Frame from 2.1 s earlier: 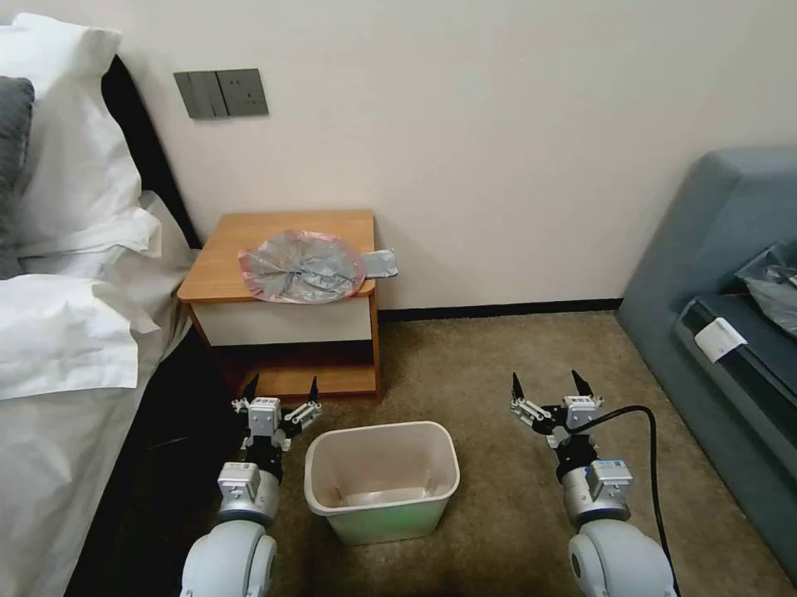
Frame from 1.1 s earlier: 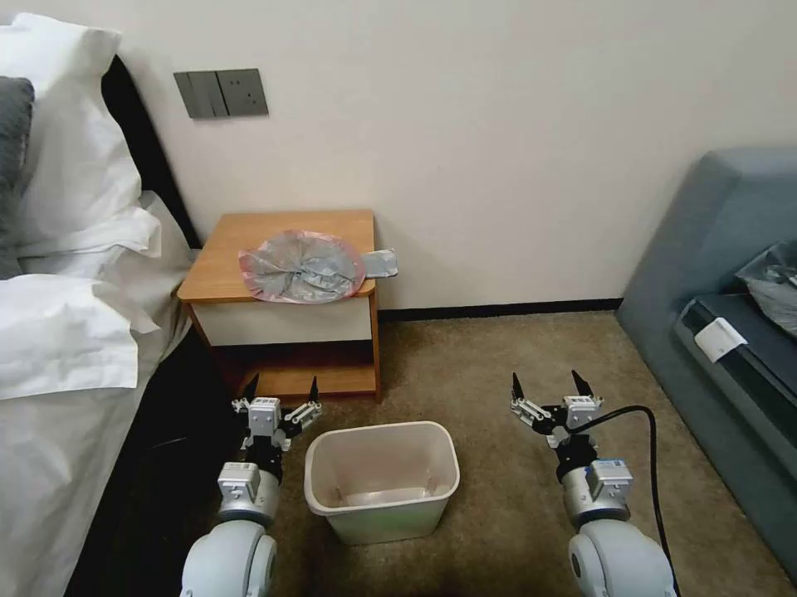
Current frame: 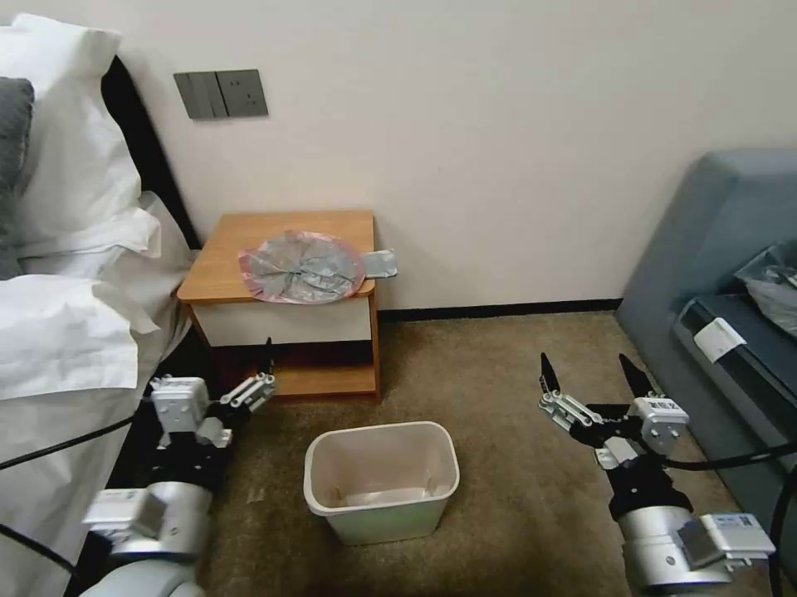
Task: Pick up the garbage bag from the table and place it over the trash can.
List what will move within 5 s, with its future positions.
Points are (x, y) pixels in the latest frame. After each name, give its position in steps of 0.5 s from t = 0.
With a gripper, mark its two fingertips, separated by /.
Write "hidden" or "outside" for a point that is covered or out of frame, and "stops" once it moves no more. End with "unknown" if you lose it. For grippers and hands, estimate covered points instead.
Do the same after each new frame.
gray garbage bag with pink rim: (309, 266) (309, 266) (309, 266) (309, 266) (309, 266) (309, 266) (309, 266) (309, 267) (313, 269) (316, 297) (339, 361)
robot's left gripper: (190, 340)/(268, 338) (187, 356)/(265, 353) (180, 358)/(258, 355) (179, 371)/(257, 367) (179, 378)/(257, 374) (180, 389)/(257, 384) (181, 397)/(259, 393) (184, 396)/(261, 392) (184, 393)/(262, 390) (189, 376)/(267, 375) (188, 357)/(267, 355)
robot's right gripper: (618, 360)/(542, 358) (600, 359)/(532, 353) (519, 331)/(488, 308) (443, 318)/(431, 287) (418, 299)/(411, 263) (401, 294)/(393, 260) (385, 282)/(376, 252) (383, 270)/(379, 258) (386, 268)/(386, 268) (397, 294)/(397, 294) (392, 332)/(392, 331)

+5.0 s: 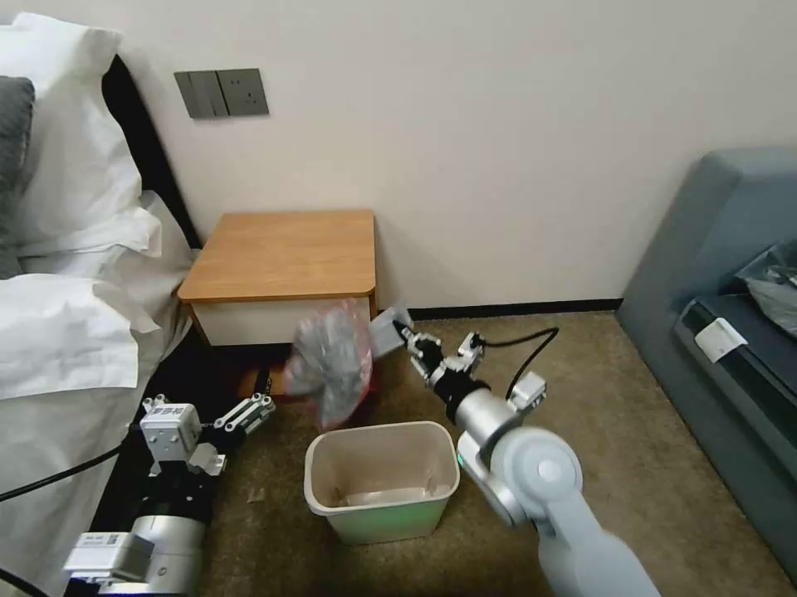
gray garbage bag with pink rim: (339, 361) (329, 407) (327, 436) (322, 451) (316, 462) (313, 468) (320, 467) (331, 466) stops
robot's left gripper: (188, 357)/(267, 355) (187, 349)/(266, 347) (186, 344)/(265, 341) (182, 358)/(258, 354) (184, 380)/(257, 374) (188, 377)/(259, 371) (189, 376)/(260, 370) (204, 379)/(276, 377) (289, 389)/(355, 396) (313, 427)/(373, 432) (275, 435)/(332, 431)
robot's right gripper: (392, 332)/(392, 331) (375, 361)/(375, 361) (390, 396)/(389, 396) (392, 426)/(392, 426) (397, 444)/(397, 444) (415, 454)/(395, 445) (441, 457)/(399, 437) (460, 429)/(421, 406) (470, 429)/(431, 404) stops

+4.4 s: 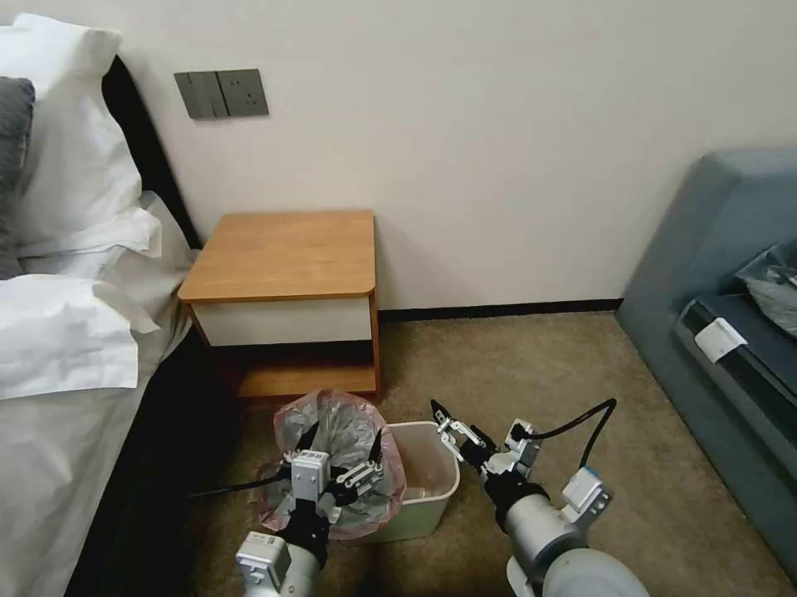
gray garbage bag with pink rim: (331, 466) (331, 466) (330, 466) (331, 467) (334, 468) (344, 469) (346, 471) (349, 473) (349, 475) (345, 475) (334, 454)
pale plastic trash can: (381, 481) (381, 481) (381, 481) (381, 481) (381, 481) (381, 481) (381, 481) (381, 481) (380, 481) (377, 474) (366, 445)
robot's left gripper: (319, 424)/(380, 431) (278, 433)/(335, 431) (267, 437)/(315, 431) (268, 445)/(310, 440) (273, 451)/(315, 445) (294, 453)/(335, 448) (289, 456)/(329, 450) (296, 459)/(335, 452) (298, 463)/(332, 456) (312, 461)/(318, 460) (289, 423)/(293, 422)
robot's right gripper: (472, 430)/(434, 404) (468, 430)/(431, 404) (472, 428)/(435, 402) (472, 430)/(435, 404) (475, 431)/(438, 405) (478, 431)/(441, 404) (474, 432)/(438, 405) (476, 434)/(439, 408) (477, 436)/(440, 410) (478, 437)/(442, 410) (448, 413)/(405, 402)

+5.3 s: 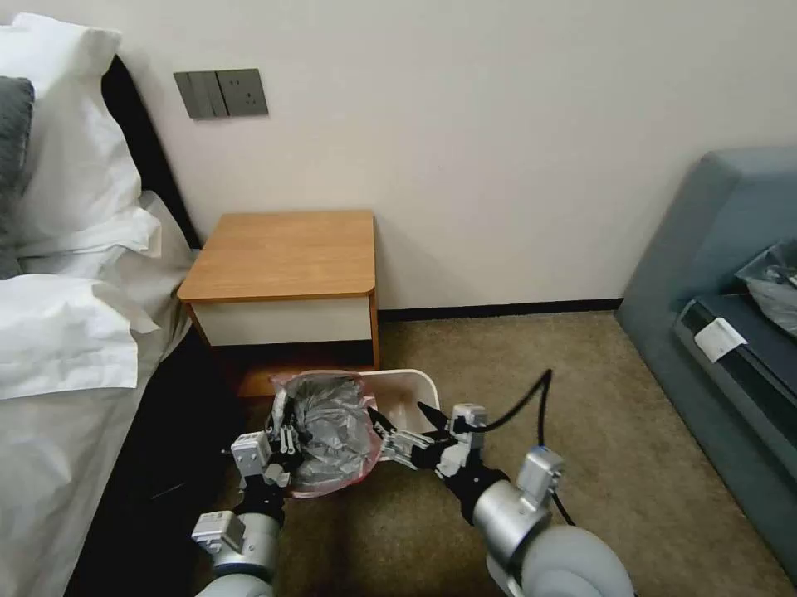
gray garbage bag with pink rim: (325, 433) (329, 434) (329, 433) (327, 430) (327, 430) (330, 423) stops
pale plastic trash can: (357, 420) (362, 423) (361, 422) (361, 418) (357, 414) (351, 410) (351, 409) (354, 412) (350, 410) (347, 407) (345, 405)
robot's left gripper: (286, 399)/(290, 398) (291, 394)/(296, 394) (289, 392)/(294, 392) (289, 391)/(294, 390) (285, 390)/(289, 389) (276, 393)/(280, 392) (276, 394)/(280, 393) (280, 394)/(285, 393) (277, 392)/(282, 391) (274, 389)/(279, 387) (272, 388)/(277, 387)
robot's right gripper: (418, 407)/(370, 412) (401, 395)/(351, 407) (370, 388)/(328, 395) (349, 387)/(332, 390) (348, 381)/(348, 381) (376, 368)/(376, 368) (390, 360)/(382, 364) (426, 332)/(391, 357) (421, 371)/(371, 398) (416, 396)/(367, 405) (400, 395)/(372, 397)

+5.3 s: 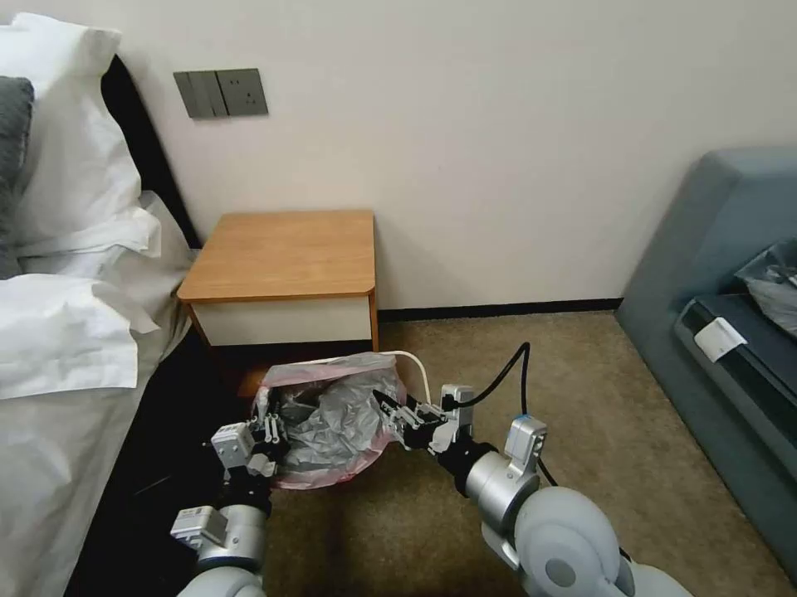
gray garbage bag with pink rim: (330, 418) (327, 414) (336, 396) (339, 397) (342, 399) (346, 401) (352, 408) (362, 408) (358, 414) (351, 410) (345, 398)
pale plastic trash can: (344, 404) (342, 403) (351, 415) (352, 415) (353, 414) (356, 415) (361, 420) (372, 434) (377, 435) (370, 428) (357, 417)
robot's left gripper: (270, 387)/(275, 386) (267, 389)/(272, 388) (281, 393)/(286, 392) (281, 388)/(286, 388) (282, 388)/(287, 387) (286, 390)/(291, 389) (290, 387)/(296, 387) (303, 387)/(308, 388) (309, 387)/(315, 388) (300, 386)/(305, 386) (286, 389)/(291, 388)
robot's right gripper: (389, 394)/(377, 395) (388, 372)/(388, 372) (404, 340)/(403, 340) (423, 353)/(423, 353) (435, 354)/(431, 357) (426, 337)/(402, 372) (434, 310)/(398, 356) (456, 318)/(418, 351) (479, 356)/(447, 388) (489, 367)/(457, 399) (507, 341)/(468, 368)

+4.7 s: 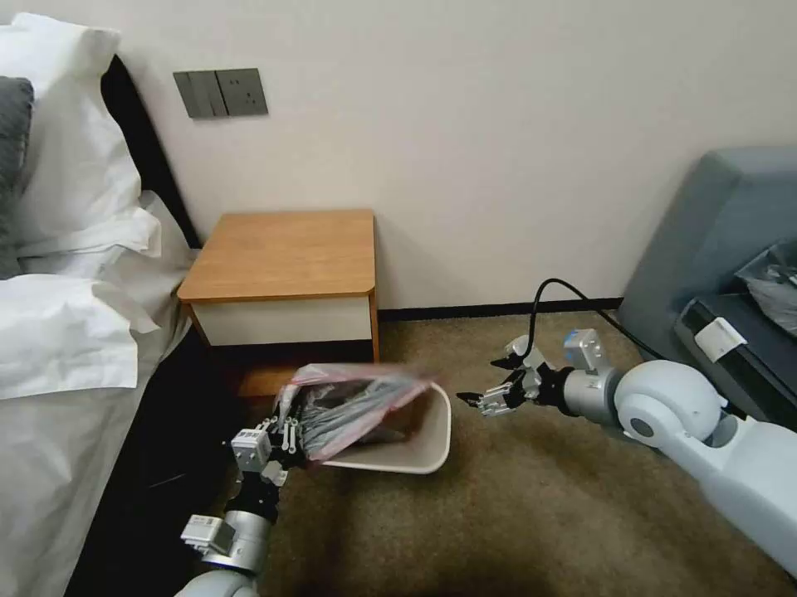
gray garbage bag with pink rim: (347, 407) (344, 392) (344, 379) (346, 376) (344, 377) (343, 377) (340, 378) (336, 377) stops
pale plastic trash can: (365, 423) (351, 413) (351, 403) (351, 399) (350, 399) (348, 398) (346, 397) (338, 389) (332, 383) stops
robot's left gripper: (296, 386)/(300, 386) (281, 389)/(286, 388) (280, 377)/(285, 376) (279, 371)/(284, 371) (278, 371)/(283, 370) (278, 372)/(283, 371) (269, 376)/(274, 375) (259, 375)/(263, 373) (254, 373)/(258, 371) stops
robot's right gripper: (492, 366)/(459, 397) (496, 326)/(450, 341) (398, 416)/(354, 393) (379, 422)/(336, 400) (350, 407)/(330, 397) (337, 398)/(337, 398) (333, 418)/(333, 418) (351, 433)/(351, 433) (372, 426)/(372, 426) (385, 425)/(385, 425) (410, 392)/(389, 389)

